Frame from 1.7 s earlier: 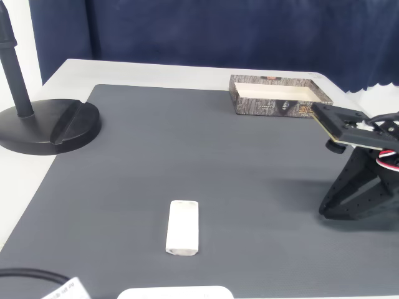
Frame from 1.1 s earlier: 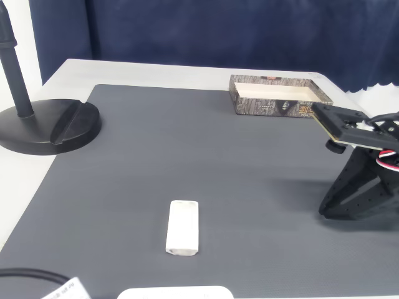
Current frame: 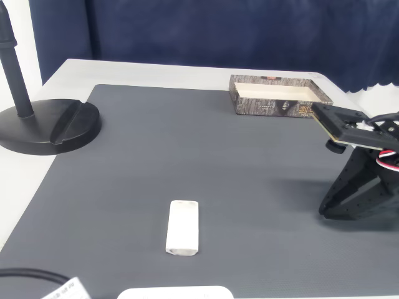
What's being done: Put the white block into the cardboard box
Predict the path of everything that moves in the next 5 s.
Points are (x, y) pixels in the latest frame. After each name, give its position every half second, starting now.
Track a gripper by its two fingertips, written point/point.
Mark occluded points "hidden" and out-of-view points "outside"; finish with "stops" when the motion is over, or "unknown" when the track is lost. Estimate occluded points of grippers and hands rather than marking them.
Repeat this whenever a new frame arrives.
black robot gripper: (320, 212)/(325, 217) (320, 212)/(325, 217) (320, 212)/(325, 217) (320, 212)/(325, 217) (320, 212)/(325, 217) (320, 212)/(325, 217) (318, 206)/(323, 212) (315, 201)/(320, 206) (300, 196)/(304, 201) (266, 192)/(270, 197) (238, 192)/(241, 198)

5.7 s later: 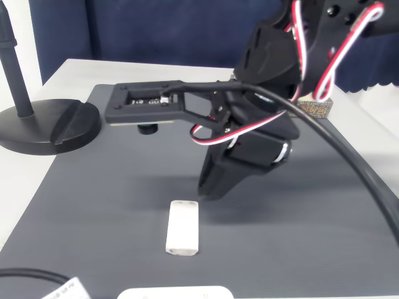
black robot gripper: (199, 192)/(201, 199) (191, 198)/(193, 204) (183, 204)/(185, 210) (180, 205)/(182, 211) (179, 205)/(181, 212) (179, 206)/(183, 211) (179, 206)/(185, 209) (178, 205)/(189, 208) (173, 202)/(201, 206) (179, 199)/(216, 204) (185, 197)/(227, 202)

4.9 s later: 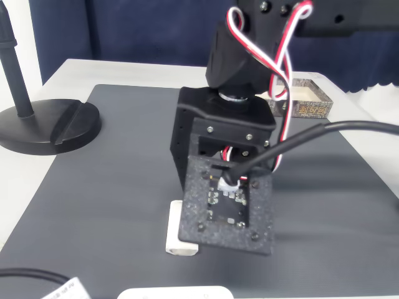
black robot gripper: (186, 197)/(228, 201) (180, 198)/(223, 203) (175, 200)/(217, 204) (169, 204)/(213, 209) (163, 211)/(208, 216) (157, 217)/(204, 222) (158, 222)/(205, 227) (159, 228)/(206, 231) (160, 230)/(205, 233) (160, 230)/(204, 233) (163, 230)/(201, 233)

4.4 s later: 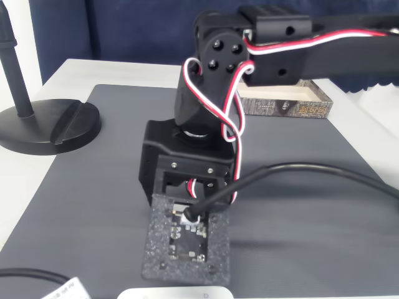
white block: hidden hidden hidden hidden hidden (208, 193) (227, 166) (252, 131) (273, 101) (289, 78) (288, 76)
black robot gripper: (160, 230)/(204, 234) (163, 230)/(202, 233) (166, 229)/(199, 232) (173, 219)/(205, 223) (182, 206)/(213, 211) (190, 193)/(222, 200) (216, 162)/(239, 171) (246, 127)/(259, 138) (272, 97)/(277, 108) (290, 75)/(291, 83) (288, 74)/(289, 82)

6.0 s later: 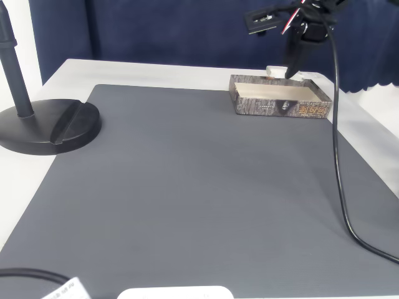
white block: (285, 73) (283, 79) (280, 85) (278, 91) (279, 93) (278, 94) (277, 96) stops
black robot gripper: (285, 71)/(287, 78) (282, 76)/(285, 84) (279, 81)/(282, 89) (276, 87)/(280, 95) (277, 88)/(280, 96) (275, 85)/(279, 95) (273, 81)/(278, 92) (271, 77)/(276, 90) (281, 66)/(285, 74) (291, 55)/(293, 59) (297, 102)/(300, 107)

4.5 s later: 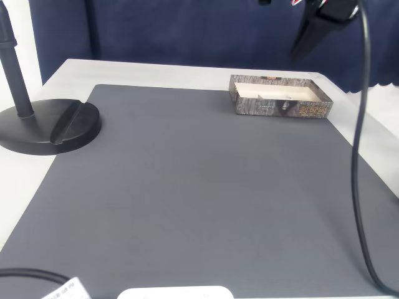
black robot gripper: (291, 55)/(293, 59) (297, 102)/(300, 107) (302, 149)/(306, 154) (302, 170)/(307, 175) (305, 187)/(310, 193) (312, 199)/(317, 204) (319, 210)/(324, 216) stops

